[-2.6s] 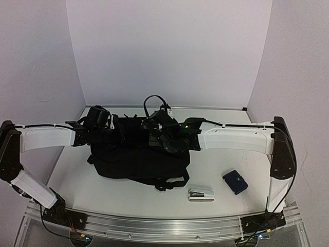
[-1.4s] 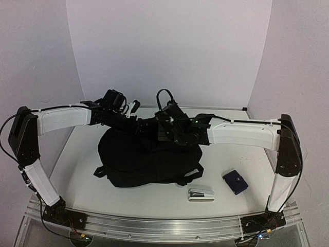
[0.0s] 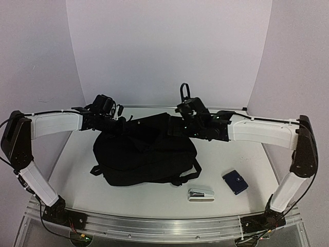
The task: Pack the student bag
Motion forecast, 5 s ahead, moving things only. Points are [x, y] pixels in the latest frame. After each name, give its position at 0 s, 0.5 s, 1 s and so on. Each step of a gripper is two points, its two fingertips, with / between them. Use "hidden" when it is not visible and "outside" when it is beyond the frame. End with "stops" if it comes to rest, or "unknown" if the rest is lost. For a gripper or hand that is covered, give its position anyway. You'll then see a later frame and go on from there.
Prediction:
white stapler: [201, 195] [201, 195] [200, 197] [198, 201] [195, 201] [193, 201] [179, 189] [174, 172] [167, 173] stops
robot's left gripper: [129, 133]/[130, 133] [115, 131]/[129, 125] [106, 134]/[121, 127] [103, 139]/[119, 131] [103, 140]/[118, 132] [105, 140]/[120, 133] [133, 153]/[142, 151] [149, 163]/[150, 161] [158, 165]/[157, 164] [161, 169]/[160, 168] [162, 169]/[161, 168]
robot's right gripper: [168, 125]/[185, 128] [201, 150]/[220, 153] [190, 188]/[207, 187] [183, 205]/[200, 198] [189, 204]/[201, 199] [189, 205]/[196, 201] [174, 191]/[181, 188] [166, 171]/[170, 169] [162, 174]/[164, 174] stops

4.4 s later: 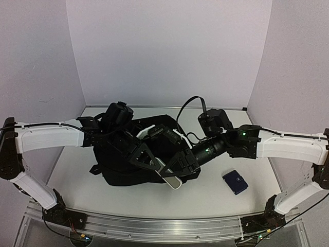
white stapler: [166, 173] [167, 172] [165, 165] [140, 139] [130, 130] [130, 133] [135, 134] [144, 135] [146, 136] hidden hidden
robot's left gripper: [161, 170]/[160, 168] [162, 169]/[161, 168] [162, 164]/[164, 164] [130, 132]/[134, 129] [124, 135]/[129, 132] [124, 134]/[129, 131] [126, 136]/[131, 132] [140, 137]/[145, 133] [137, 137]/[148, 131] [137, 139]/[145, 135] [151, 138]/[157, 135]
robot's right gripper: [161, 175]/[164, 174] [162, 175]/[164, 174] [162, 165]/[170, 163] [167, 134]/[183, 135] [156, 131]/[173, 129] [151, 139]/[164, 135] [159, 136]/[159, 135] [158, 132]/[158, 132] stops

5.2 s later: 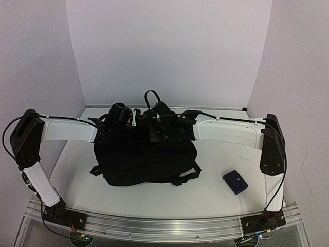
dark blue wallet: [235, 182] [235, 182] [235, 182] [235, 182] [235, 182] [226, 171] [211, 155] [177, 143] [155, 147] [148, 149] [141, 145]
robot's left gripper: [146, 138]/[155, 134] [114, 132]/[129, 125] [104, 143]/[119, 134] [101, 144]/[116, 133] [97, 141]/[111, 131] [96, 141]/[110, 130] [102, 138]/[115, 127] [130, 141]/[141, 128] [138, 141]/[147, 125] [145, 145]/[150, 137] [146, 140]/[147, 138]
robot's right gripper: [158, 131]/[158, 131] [151, 124]/[167, 123] [193, 139]/[211, 139] [215, 178]/[230, 175] [221, 181]/[233, 179] [228, 178]/[229, 177] [212, 150]/[212, 150] [178, 134]/[178, 134] [151, 147]/[152, 147] [147, 150]/[147, 149] [138, 155]/[154, 142]

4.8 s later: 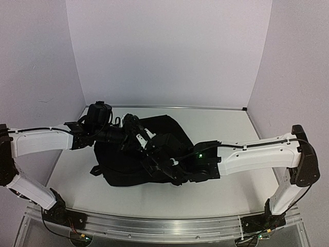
dark blue wallet: [144, 151] [136, 135] [119, 133] [118, 132] [121, 133] [128, 132] [137, 134] [144, 135] [148, 134] stops
robot's left gripper: [147, 141]/[148, 140] [130, 127]/[131, 125] [109, 124]/[111, 122] [109, 128]/[111, 126] [111, 127]/[112, 125] [122, 124]/[123, 122] [133, 130]/[134, 128] [142, 131]/[143, 129] [149, 129]/[152, 126] [147, 132]/[148, 131] [140, 127]/[141, 125]
robot's right gripper: [144, 152]/[149, 148] [144, 135]/[169, 124] [153, 124]/[174, 121] [149, 131]/[169, 127] [156, 136]/[163, 134] [157, 133]/[158, 133] [155, 132]/[155, 132] [156, 133]/[156, 133] [161, 132]/[161, 132] stops

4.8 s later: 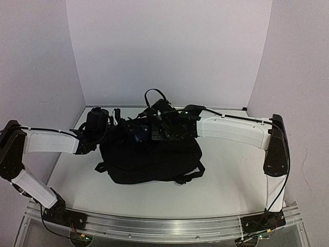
black backpack: [150, 150] [150, 150] [150, 149] [151, 149] [152, 149] [152, 149] [151, 151] [148, 154] stops
robot's left gripper: [139, 130]/[140, 129] [143, 129]/[144, 127] [154, 123]/[155, 121] [148, 131]/[155, 122] [145, 133]/[151, 128] [157, 131]/[159, 130] [132, 127]/[142, 121] [103, 139]/[117, 128] [107, 138]/[120, 127] [112, 130]/[125, 119] [115, 130]/[127, 118]
robot's right gripper: [161, 131]/[161, 132] [160, 131]/[161, 131] [161, 131]/[161, 131] [161, 131]/[161, 131] [161, 131]/[161, 131] [162, 132]/[162, 132] [164, 133]/[164, 133] [149, 148]/[152, 148] [138, 149]/[154, 147] [156, 104]/[170, 108] [153, 122]/[161, 125]

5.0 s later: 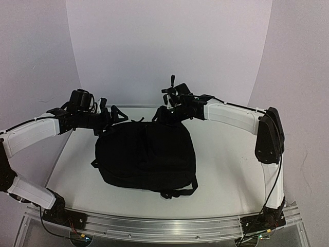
robot's left gripper: [115, 130]/[127, 118] [116, 131]/[128, 119] [116, 135]/[128, 123] [125, 134]/[137, 123] [141, 128]/[150, 121] [146, 128]/[148, 127] [147, 128]/[147, 128] [146, 128]/[147, 127] [147, 127]/[147, 127] [148, 126]/[148, 126] [149, 124]/[150, 124]
robot's right gripper: [153, 122]/[161, 124] [151, 125]/[156, 127] [152, 124]/[152, 124] [153, 129]/[153, 129] [152, 134]/[152, 134] [149, 135]/[149, 135] [149, 140]/[149, 140] [151, 153]/[151, 153] [151, 163]/[151, 163] [153, 167]/[153, 167] [158, 163]/[158, 163]

